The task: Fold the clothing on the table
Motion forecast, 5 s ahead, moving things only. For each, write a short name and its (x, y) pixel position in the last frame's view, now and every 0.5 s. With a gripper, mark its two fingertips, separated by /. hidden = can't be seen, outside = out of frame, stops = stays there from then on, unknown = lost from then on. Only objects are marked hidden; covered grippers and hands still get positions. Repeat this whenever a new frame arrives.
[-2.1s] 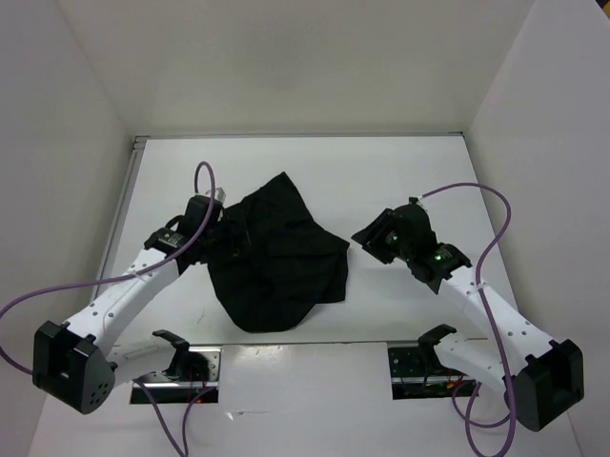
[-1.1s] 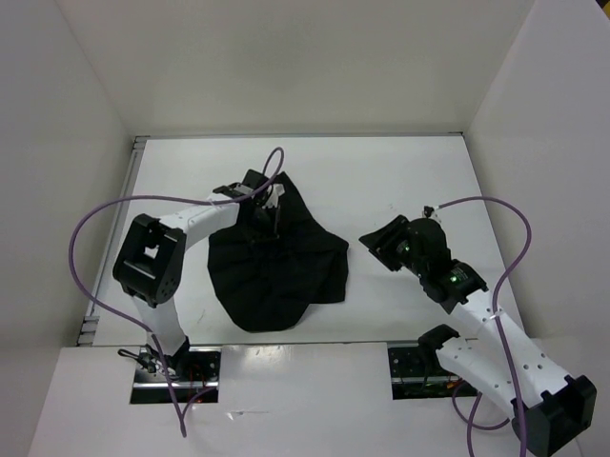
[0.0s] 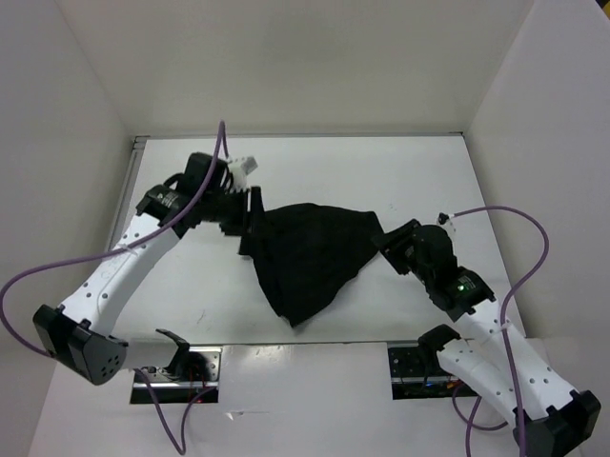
black pleated skirt: (311, 253) (300, 264) (300, 264) (300, 258) (298, 236) (296, 215) (346, 233) (381, 248) (374, 249) (333, 259) (315, 263)
robot's left gripper: (259, 234)/(275, 233) (248, 208)/(279, 208) (270, 180)/(299, 185) (262, 182)/(291, 186) (260, 182)/(289, 186) (239, 180)/(268, 179) (249, 187)/(276, 185) (313, 195)/(335, 199) (334, 221)/(350, 225) (292, 238)/(292, 238) (272, 217)/(298, 222)
robot's right gripper: (375, 237)/(382, 248) (367, 228)/(378, 238) (355, 221)/(366, 228) (352, 241)/(352, 241) (340, 196)/(340, 196) (327, 147)/(327, 147) (450, 212)/(460, 225) (417, 207)/(428, 218) (415, 204)/(427, 215) (412, 208)/(423, 219) (381, 214)/(393, 222)

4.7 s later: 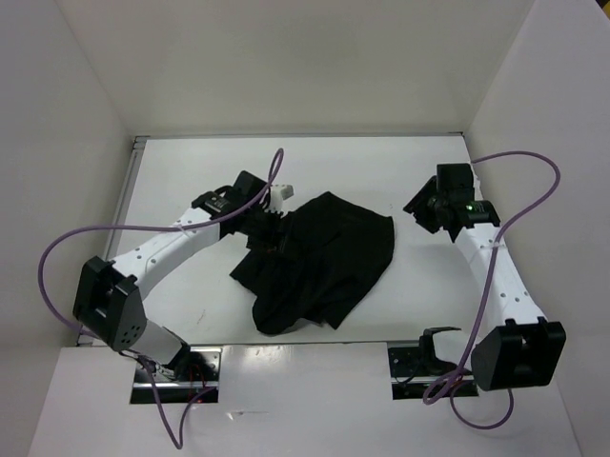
black pleated skirt: (315, 263) (315, 263) (315, 263) (315, 263) (315, 262) (315, 258) (302, 241) (296, 236) (296, 237) (306, 231) (319, 225)
robot's left gripper: (275, 252)/(296, 256) (284, 190)/(309, 203) (305, 210)/(316, 222) (308, 220)/(315, 228) (312, 224)/(312, 224) (317, 193)/(317, 193) (265, 173)/(265, 173) (257, 187)/(257, 187) (252, 187)/(252, 187) (245, 186)/(245, 186) (237, 175)/(239, 172)
robot's right gripper: (406, 209)/(417, 219) (376, 214)/(388, 221) (379, 216)/(393, 224) (380, 215)/(393, 222) (380, 215)/(393, 222) (380, 211)/(394, 219) (379, 208)/(392, 215) (366, 202)/(378, 205) (358, 196)/(366, 198) (366, 196)/(366, 196) (377, 189)/(380, 189)

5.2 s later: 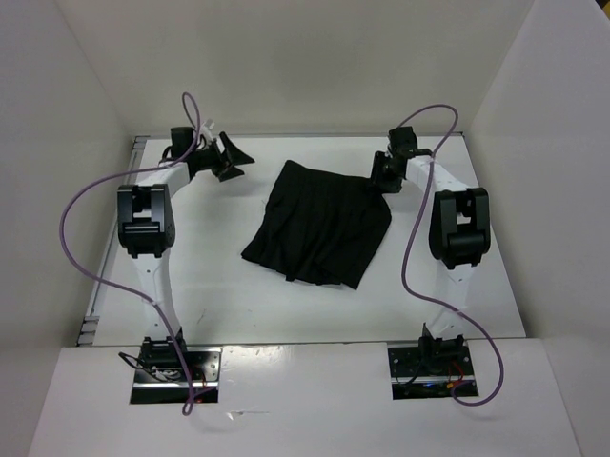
black pleated skirt: (320, 225) (320, 225) (323, 226) (324, 230) (326, 217) (329, 161) (331, 127) (324, 186) (331, 172) (314, 218) (310, 225)
robot's left gripper: (245, 172)/(254, 161) (274, 177)/(285, 172) (291, 175)/(291, 175) (290, 181)/(290, 181) (286, 183)/(286, 183) (269, 115)/(269, 115) (251, 120)/(251, 120) (251, 109)/(251, 109) (236, 145)/(236, 145) (224, 152)/(224, 152) (255, 186)/(255, 186)
robot's right gripper: (370, 188)/(382, 191) (389, 185)/(402, 188) (408, 188)/(422, 193) (390, 204)/(401, 210) (386, 200)/(386, 200) (396, 125)/(396, 125) (404, 147)/(404, 147) (409, 133)/(409, 133) (417, 163)/(417, 163) (414, 177)/(414, 177) (380, 194)/(380, 194)

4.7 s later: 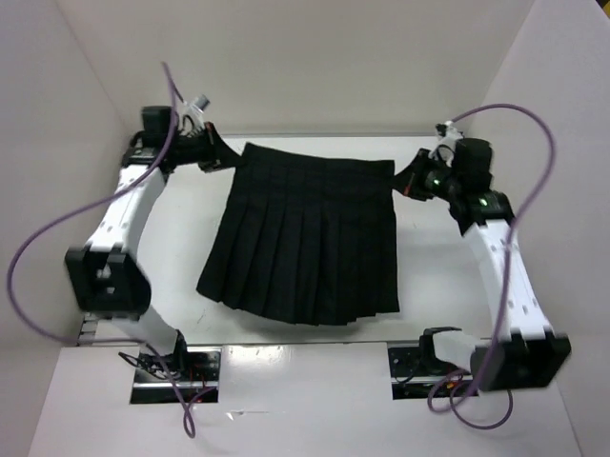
black pleated skirt: (307, 238) (313, 215) (315, 219) (314, 234) (312, 241) (312, 241) (312, 241) (318, 244) (326, 247) (323, 247) (295, 241)
robot's left gripper: (245, 161)/(245, 161) (257, 159)/(257, 159) (257, 190)/(257, 190) (252, 207)/(254, 205) (222, 222)/(241, 211) (226, 218)/(246, 208) (233, 231)/(253, 222) (269, 242)/(269, 242) (266, 243)/(266, 243) (266, 231)/(266, 231) (279, 199)/(279, 199)
robot's right gripper: (390, 181)/(390, 181) (381, 174)/(381, 174) (380, 193)/(380, 193) (382, 217)/(382, 217) (391, 225)/(393, 226) (349, 224)/(356, 227) (339, 226)/(347, 229) (341, 225)/(349, 228) (333, 231)/(333, 231) (316, 241)/(316, 241) (276, 240)/(276, 240)

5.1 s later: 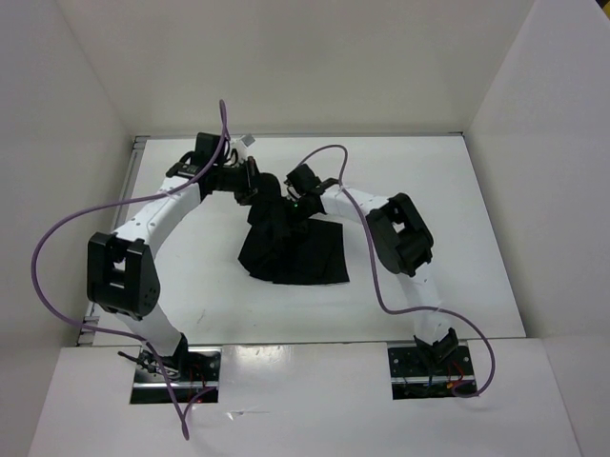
black pleated skirt: (290, 240) (290, 242) (290, 242) (290, 242) (290, 243) (295, 248) (301, 251) (305, 252) stops
robot's left gripper: (279, 200)/(279, 200) (280, 207)/(280, 207) (276, 207)/(276, 207) (274, 207)/(274, 207) (273, 206)/(273, 206) (290, 223)/(290, 223) (313, 238)/(313, 238) (335, 241)/(355, 235) (259, 177)/(269, 175) (243, 208)/(254, 205) (245, 208)/(256, 205)
robot's right gripper: (277, 239)/(277, 239) (312, 214)/(314, 215) (296, 235)/(296, 235) (278, 254)/(278, 254) (284, 265)/(284, 265) (334, 213)/(340, 216) (358, 222)/(364, 226) (366, 223)/(372, 227) (329, 224)/(340, 229) (338, 234)/(346, 238) (349, 259)/(351, 260)

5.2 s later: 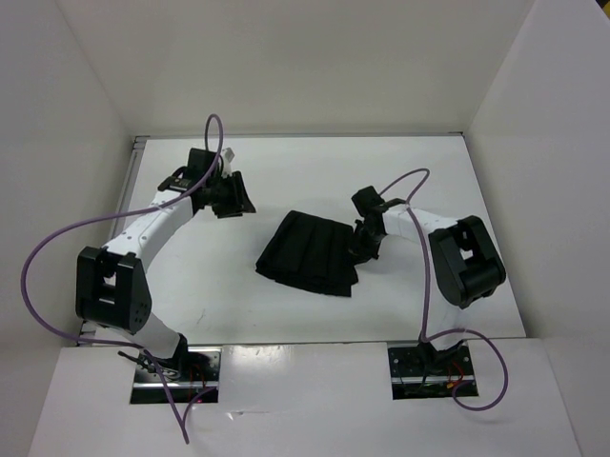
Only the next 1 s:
robot's left gripper: (242, 213)/(254, 210) (225, 221)/(252, 214) (225, 256)/(251, 247)
robot's right gripper: (352, 264)/(352, 264) (357, 266)/(367, 271) (381, 250)/(391, 274)

